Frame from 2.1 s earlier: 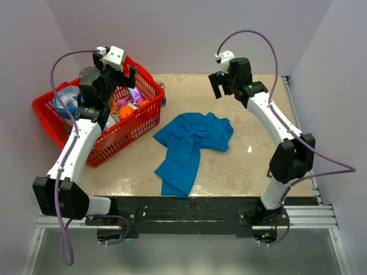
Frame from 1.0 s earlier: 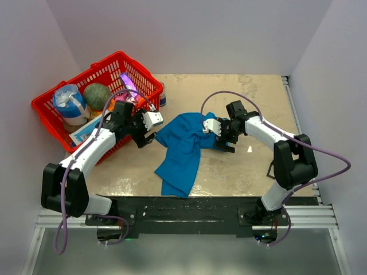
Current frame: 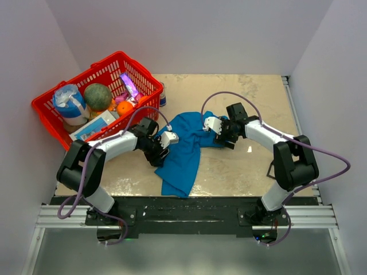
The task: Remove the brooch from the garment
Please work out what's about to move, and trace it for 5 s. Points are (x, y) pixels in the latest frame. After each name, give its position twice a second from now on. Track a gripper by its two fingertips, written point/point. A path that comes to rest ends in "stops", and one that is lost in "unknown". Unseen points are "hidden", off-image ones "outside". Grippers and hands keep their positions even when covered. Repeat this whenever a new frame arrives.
blue T-shirt: (189, 146) (189, 146) (190, 129) (193, 97) (190, 109) (192, 138) (194, 151) (194, 153) (194, 153) (194, 152) (199, 126)
silver flower brooch: hidden hidden hidden hidden (231, 123) (231, 150) (221, 159) (220, 160) (220, 160) (219, 160) (221, 134)
robot's left gripper: (159, 159)/(162, 166) (161, 165)/(163, 169) (157, 150)/(157, 150) (145, 80)/(145, 80) (137, 76)/(137, 76) (155, 104)/(155, 104) (152, 125)/(152, 125) (153, 128)/(153, 128) (155, 126)/(155, 126) (155, 125)/(155, 125) (153, 89)/(153, 89)
robot's right gripper: (225, 145)/(227, 131) (225, 144)/(228, 130) (226, 126)/(226, 125) (238, 76)/(239, 75) (248, 92)/(248, 91) (230, 120)/(235, 109) (226, 123)/(234, 116) (221, 121)/(227, 116) (219, 127)/(224, 123) (225, 127)/(225, 127) (239, 77)/(239, 77)

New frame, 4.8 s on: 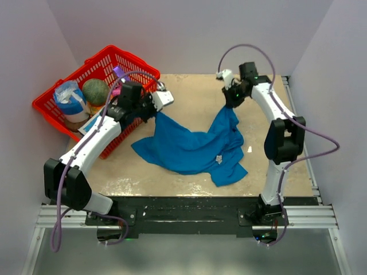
blue T-shirt: (195, 148) (209, 78) (204, 89) (206, 121) (207, 125) (207, 132) (206, 133) (206, 133) (206, 133) (207, 132) (211, 125)
silver flower brooch: (219, 159) (225, 78) (236, 108) (227, 139) hidden hidden hidden hidden hidden hidden hidden
robot's left gripper: (156, 110)/(156, 110) (144, 63)/(144, 63) (129, 51)/(129, 51) (148, 104)/(148, 104) (147, 86)/(147, 86) (142, 137)/(142, 137) (145, 142)/(145, 142) (146, 139)/(146, 139) (146, 139)/(146, 139) (145, 138)/(145, 138) (147, 120)/(147, 120)
robot's right gripper: (228, 106)/(228, 105) (266, 40)/(266, 40) (285, 38)/(286, 38) (257, 110)/(258, 110) (256, 70)/(256, 70) (247, 145)/(250, 142) (240, 115)/(245, 112) (245, 112)/(249, 110) (244, 114)/(247, 112) (244, 115)/(245, 115) (255, 91)/(255, 91)

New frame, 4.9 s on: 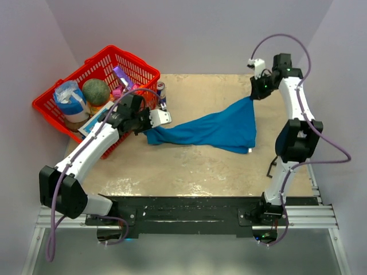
blue T-shirt: (210, 128) (213, 101) (224, 97) (230, 117) (219, 143) (209, 144) stops
silver flower brooch: hidden (214, 111) (224, 124) (232, 167) (227, 172) (224, 162) (223, 157) stops
robot's left gripper: (146, 125)/(146, 125) (138, 68)/(138, 68) (97, 54)/(97, 54) (92, 68)/(92, 68) (136, 98)/(136, 98) (152, 106)/(152, 106) (156, 94)/(160, 99) (178, 100)/(182, 109) (197, 142)/(199, 147) (178, 144)/(180, 150) (166, 141)/(168, 147)
robot's right gripper: (251, 98)/(252, 98) (292, 55)/(292, 55) (366, 13)/outside outside (295, 63)/(295, 63) (262, 81)/(262, 81) (252, 75)/(259, 72) (246, 86)/(257, 81) (238, 141)/(242, 139) (228, 143)/(231, 140) (222, 148)/(224, 142)

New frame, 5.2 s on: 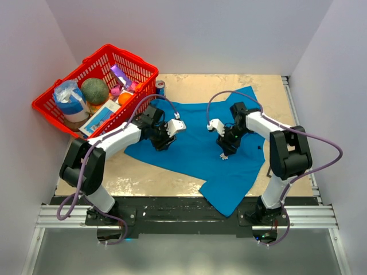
blue T-shirt: (206, 144) (206, 144) (206, 144) (206, 144) (206, 144) (204, 142) (199, 140) stops
silver flower brooch: (224, 156) (224, 157) (224, 157) (224, 157) (222, 156) (220, 151) (210, 150) (209, 152) hidden hidden hidden
robot's left gripper: (164, 142)/(167, 148) (163, 142)/(166, 148) (163, 142)/(166, 148) (163, 142)/(166, 149) (163, 142)/(166, 149) (165, 143)/(167, 149) (182, 135)/(184, 141) (208, 142)/(212, 148) (211, 146)/(213, 151) (207, 147)/(207, 151) (206, 147)/(206, 149)
robot's right gripper: (225, 155)/(226, 147) (224, 156)/(224, 148) (226, 160)/(226, 153) (225, 160)/(225, 154) (223, 155)/(223, 155) (221, 146)/(221, 146) (213, 148)/(213, 148) (212, 152)/(212, 152) (211, 149)/(211, 149) stops

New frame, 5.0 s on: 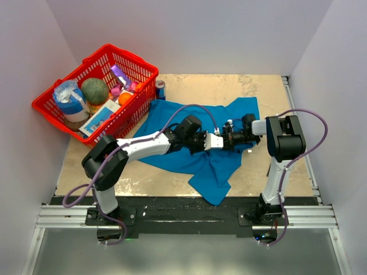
robot's left gripper: (206, 147)/(206, 149) (205, 144)/(205, 144) (201, 143)/(201, 143) (202, 142)/(202, 142) (199, 140)/(199, 140) stops
robot's right gripper: (211, 147)/(211, 147) (212, 133)/(212, 137) (224, 135)/(228, 133) (215, 150)/(220, 138) (203, 155)/(208, 141) (198, 147)/(205, 134) (202, 144)/(203, 141) (200, 149)/(202, 145) (201, 149)/(206, 140) (201, 150)/(201, 150) (205, 148)/(205, 148)

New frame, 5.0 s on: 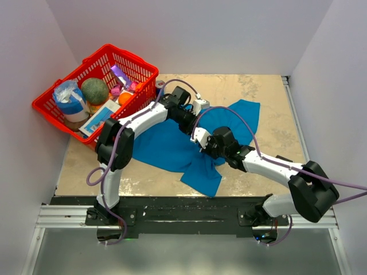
silver flower brooch: hidden hidden (198, 139) (196, 144) (197, 143) (197, 141) (195, 141) (192, 141) (192, 142) (193, 143) (193, 146)
robot's left gripper: (198, 137)/(198, 137) (197, 137)/(197, 137) (195, 141)/(195, 141) (193, 146)/(193, 146) (194, 144)/(194, 144) (194, 143)/(194, 143) (193, 140)/(193, 140) (190, 142)/(190, 142) (191, 143)/(191, 143) (191, 144)/(191, 144) (192, 146)/(192, 146)
robot's right gripper: (205, 148)/(205, 148) (212, 149)/(214, 146) (207, 147)/(211, 141) (204, 150)/(208, 145) (202, 152)/(205, 147) (200, 152)/(204, 146) (202, 147)/(202, 147) (203, 146)/(203, 146) (203, 146)/(204, 146) (203, 146)/(203, 146) (204, 150)/(204, 150)

